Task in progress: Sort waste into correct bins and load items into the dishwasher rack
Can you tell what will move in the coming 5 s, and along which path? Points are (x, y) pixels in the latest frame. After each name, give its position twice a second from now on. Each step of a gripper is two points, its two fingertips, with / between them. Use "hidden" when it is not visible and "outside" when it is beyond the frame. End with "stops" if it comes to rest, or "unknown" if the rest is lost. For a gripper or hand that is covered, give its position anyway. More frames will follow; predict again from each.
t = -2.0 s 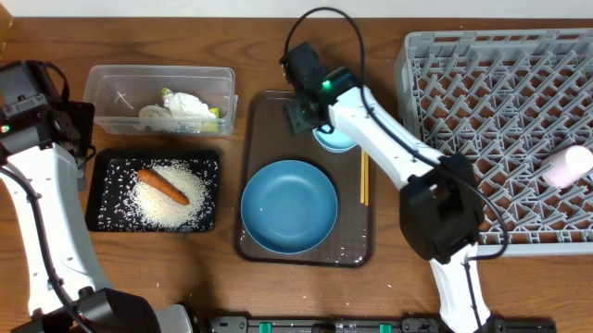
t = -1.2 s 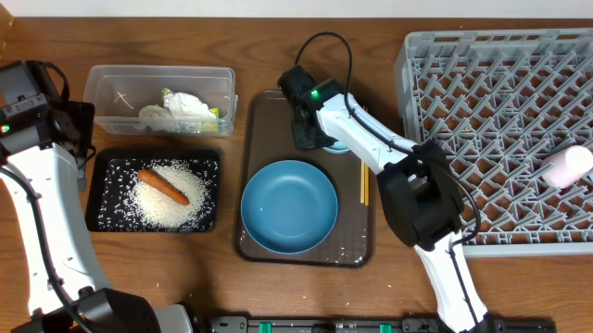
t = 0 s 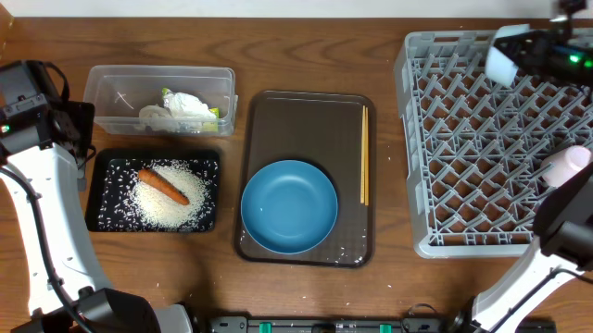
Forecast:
small light blue bowl: (505, 56) (498, 70) (512, 83) (513, 91) (514, 99) stops
large dark blue bowl: (289, 206) (289, 206) (289, 206) (289, 206) (289, 206) (289, 206) (289, 206) (289, 201) (289, 189) (288, 177) (381, 89)
robot's right gripper: (497, 41)/(497, 41) (496, 57)/(496, 57) (518, 67)/(516, 73) (542, 65)/(550, 87) (535, 52)/(566, 75) (352, 98)/(389, 93) (239, 201)/(266, 181) (233, 241)/(254, 218) (251, 236)/(257, 229) (253, 203)/(253, 203) (347, 92)/(347, 92)

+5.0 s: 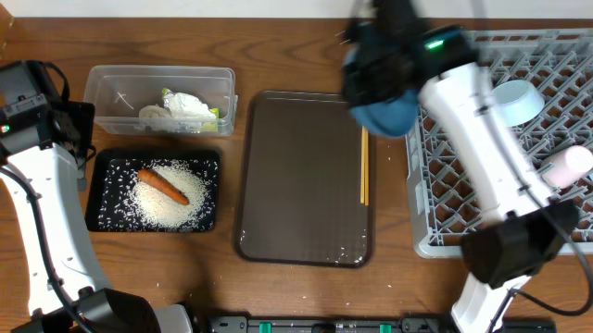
large dark blue bowl: (381, 89) (431, 87) (447, 101) (456, 115) (462, 129) (465, 160) (473, 171) stops
robot's right gripper: (347, 92)/(347, 92) (428, 79)/(428, 79) (446, 93)/(446, 93) (459, 103)/(459, 103) (475, 112)/(474, 117) (506, 117)/(512, 130) (513, 113)/(550, 133) (380, 118)/(425, 119) (336, 142)/(369, 142) (336, 153)/(360, 153) (345, 144)/(367, 146)

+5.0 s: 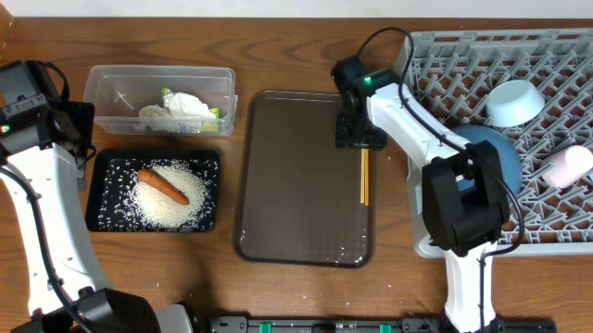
wooden chopstick: (362, 154) (362, 154) (363, 154) (363, 155) (363, 157) (363, 158) (363, 158) (362, 158) (358, 158) (354, 156) (369, 139)
robot's right gripper: (345, 144)/(367, 146) (339, 153)/(361, 154) (340, 154)/(362, 155) (340, 154)/(362, 155) (342, 155)/(364, 156) (345, 149)/(367, 150) (338, 151)/(361, 152) (340, 152)/(363, 152) (340, 155)/(363, 155) (353, 154)/(353, 154) (370, 115)/(370, 115)

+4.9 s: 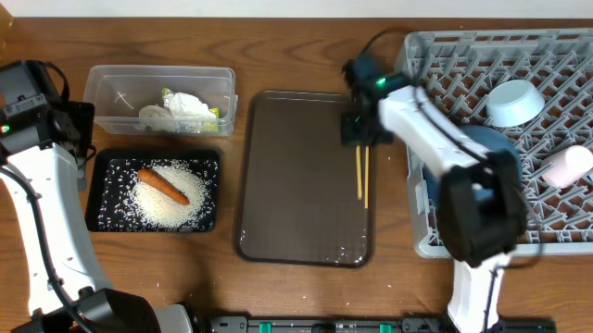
wooden chopstick: (358, 149) (413, 97) (440, 74) (430, 85) hidden hidden hidden hidden hidden hidden hidden
wooden chopstick: (367, 159) (367, 159) (367, 159) (367, 159) (367, 159) (367, 159) (367, 159) (367, 159) (366, 159) (358, 158) (372, 138)
robot's right gripper: (359, 138)/(359, 138) (447, 66)/(447, 66) (438, 65)/(438, 65) (426, 87)/(429, 87) (410, 94)/(429, 95) (355, 102)/(389, 102) (341, 131)/(371, 132) (341, 144)/(369, 145) (341, 148)/(368, 149) (352, 148)/(352, 148) (368, 116)/(368, 116)

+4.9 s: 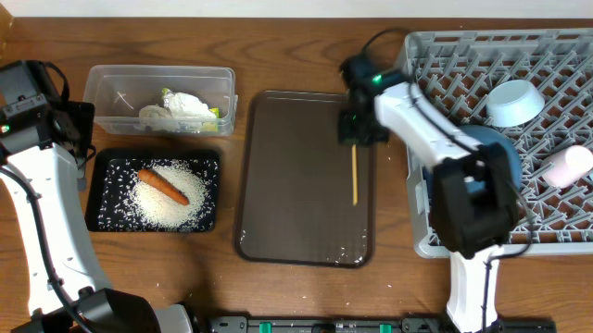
wooden chopstick: (354, 154) (443, 77) (433, 90) (423, 103) stops
robot's right gripper: (356, 137)/(356, 137) (444, 65)/(444, 65) (432, 74)/(435, 74) (426, 87)/(440, 89) (432, 112)/(446, 114) (393, 169)/(445, 167) (394, 187)/(445, 185) (397, 197)/(448, 195) (374, 168)/(421, 155) (374, 187)/(419, 167) (387, 202)/(431, 184)

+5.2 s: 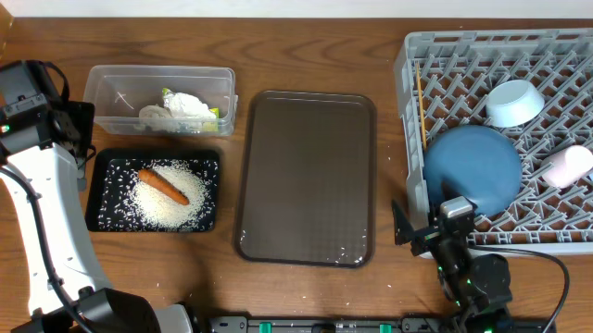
robot's left gripper: (72, 176)/(76, 124) (72, 176)/(76, 124) (72, 176)/(76, 124) (72, 176)/(76, 124) (72, 176)/(76, 124) (72, 176)/(76, 124) (67, 177)/(71, 126) (72, 223)/(89, 173) (99, 205)/(126, 159) (154, 188)/(197, 172) (165, 195)/(209, 187)
robot's right gripper: (394, 200)/(440, 185) (419, 193)/(470, 185) (431, 191)/(484, 186) stops

